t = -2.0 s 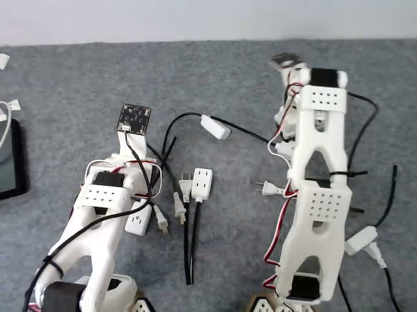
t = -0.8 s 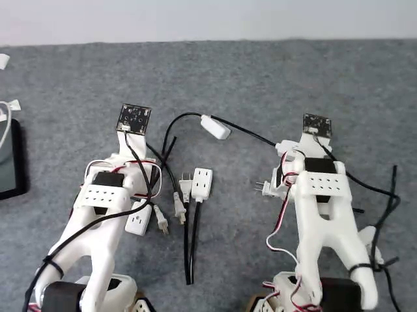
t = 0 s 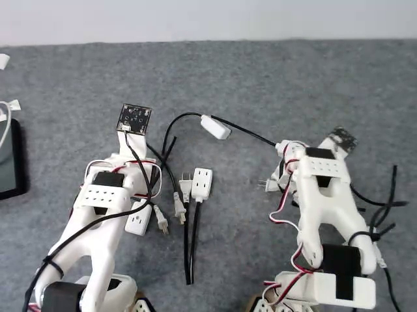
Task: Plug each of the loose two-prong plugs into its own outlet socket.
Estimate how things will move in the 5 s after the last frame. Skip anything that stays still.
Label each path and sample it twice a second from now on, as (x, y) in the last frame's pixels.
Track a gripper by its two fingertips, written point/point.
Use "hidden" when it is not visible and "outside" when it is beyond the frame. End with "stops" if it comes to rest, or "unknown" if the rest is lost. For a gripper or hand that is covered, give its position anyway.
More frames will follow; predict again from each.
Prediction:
white two-prong plug with black cord: (273, 187) (272, 189) (271, 190) (271, 190) (267, 196) (255, 204) (255, 211) (255, 212) (249, 210) stops
right gripper: (284, 188)/(295, 205) (287, 187)/(296, 203) (287, 187)/(295, 201) (287, 187)/(294, 199) (285, 185)/(291, 195) (268, 187)/(277, 189) (258, 193)/(269, 192) (266, 197)/(279, 197) (254, 201)/(269, 199) (255, 205)/(272, 204) (254, 206)/(271, 205)

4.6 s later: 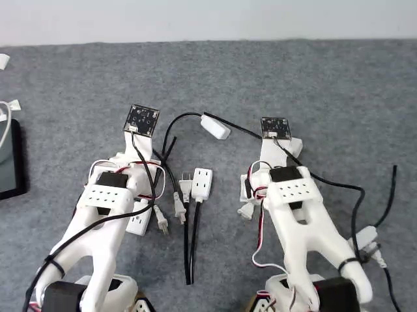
white two-prong plug with black cord: (248, 209) (248, 210) (249, 211) (251, 217) (252, 224) (253, 229) (253, 232) (252, 232) (251, 233) (250, 234) hidden
white outlet socket with short black cord: (287, 146) (287, 146) (287, 146) (284, 148) (280, 149) stops
left gripper: (130, 191)/(149, 196) (130, 191)/(149, 196) (130, 191)/(149, 196) (130, 191)/(149, 196) (130, 191)/(149, 196) (130, 191)/(149, 196) (130, 191)/(149, 196) (130, 191)/(149, 196) (130, 191)/(149, 196) (132, 191)/(150, 197) (139, 192)/(154, 200)
right gripper: (255, 206)/(274, 205) (253, 206)/(271, 205) (251, 205)/(268, 205) (247, 211)/(262, 208) (243, 217)/(255, 211) (241, 223)/(252, 215) (242, 227)/(254, 219) (243, 230)/(254, 223) (243, 231)/(253, 224) (238, 227)/(249, 220) (227, 215)/(238, 209)

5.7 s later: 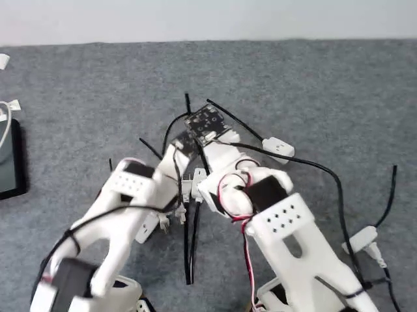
white outlet socket with straight black cord: (202, 185) (202, 185) (202, 185) (202, 185) (202, 185) (202, 185) (202, 185) (201, 187) (199, 197) (197, 204) (203, 200)
left gripper: (149, 194)/(160, 205) (147, 197)/(158, 209) (145, 201)/(157, 213) (132, 197)/(146, 205) (124, 194)/(140, 200) (124, 194)/(140, 200) (124, 194)/(140, 200) (124, 194)/(140, 200) (124, 194)/(140, 200) (123, 194)/(139, 200) (118, 192)/(135, 198)
right gripper: (212, 198)/(223, 193) (208, 194)/(219, 190) (204, 189)/(215, 186) (204, 181)/(215, 181) (203, 175)/(215, 176) (203, 173)/(214, 174) (203, 173)/(214, 174) (199, 178)/(210, 179) (194, 189)/(206, 189) (191, 199)/(203, 197) (197, 196)/(209, 194)

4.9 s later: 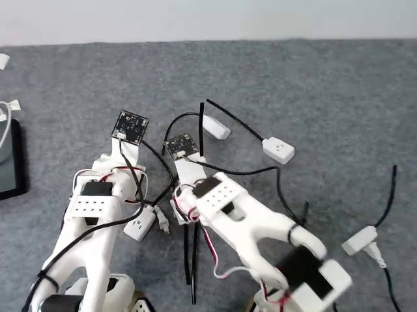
white outlet socket with straight black cord: (197, 204) (226, 186) hidden hidden hidden (415, 235) stops
white outlet socket with short black cord: (278, 150) (278, 150) (278, 150) (278, 150) (278, 150) (278, 150) (279, 151) (275, 154) (269, 159) (265, 166) (262, 187)
right gripper: (191, 200)/(203, 198) (221, 179)/(232, 178) (286, 188)/(296, 190) (375, 217)/(382, 225) (388, 203)/(396, 211) (349, 160)/(363, 165) (307, 140)/(323, 141) (270, 145)/(288, 142) (259, 157)/(277, 152) (255, 164)/(273, 159) (252, 184)/(270, 179)

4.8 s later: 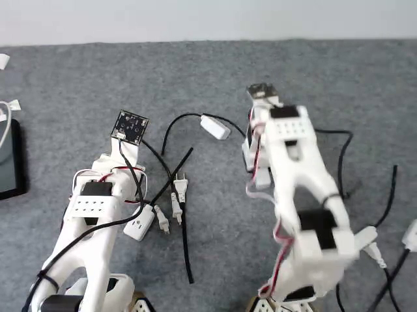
white outlet socket with short black cord: (262, 172) (262, 211) (261, 210) (255, 212) (241, 221) (237, 224) stops
left gripper: (118, 192)/(135, 198) (118, 192)/(135, 198) (118, 192)/(135, 198) (118, 192)/(135, 198) (118, 192)/(135, 198) (118, 192)/(135, 198) (118, 192)/(135, 198) (106, 185)/(123, 186) (99, 181)/(116, 180) stops
right gripper: (252, 170)/(270, 166) (251, 205)/(268, 200) (256, 205)/(274, 200) (263, 209)/(280, 205) (245, 217)/(261, 211) (236, 219)/(252, 212) (229, 218)/(245, 211) (208, 246)/(218, 235) (190, 260)/(198, 246) (181, 257)/(191, 244) (176, 251)/(188, 238)

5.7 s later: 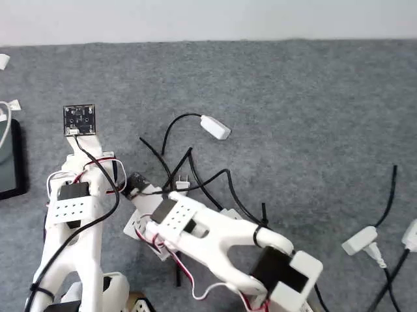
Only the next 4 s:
white outlet socket with short black cord: (236, 226) (236, 226) (236, 226) (236, 226) (236, 226) (236, 226) (236, 226) (228, 222) (217, 218)
white flat two-prong plug with black cord: (182, 189) hidden hidden (269, 193) (287, 201) stops
left gripper: (98, 181)/(115, 180) (98, 181)/(115, 180) (98, 181)/(115, 180) (99, 181)/(116, 180) (119, 184)/(136, 185) (182, 207)/(203, 206) (213, 220)/(240, 219) (212, 216)/(239, 216) (206, 208)/(232, 209)
right gripper: (171, 241)/(184, 229) (179, 226)/(188, 219) (225, 204)/(233, 196) (290, 184)/(299, 176) (314, 158)/(328, 153) (316, 166)/(333, 165) (301, 177)/(319, 180) (298, 179)/(315, 182) (298, 179)/(315, 182)

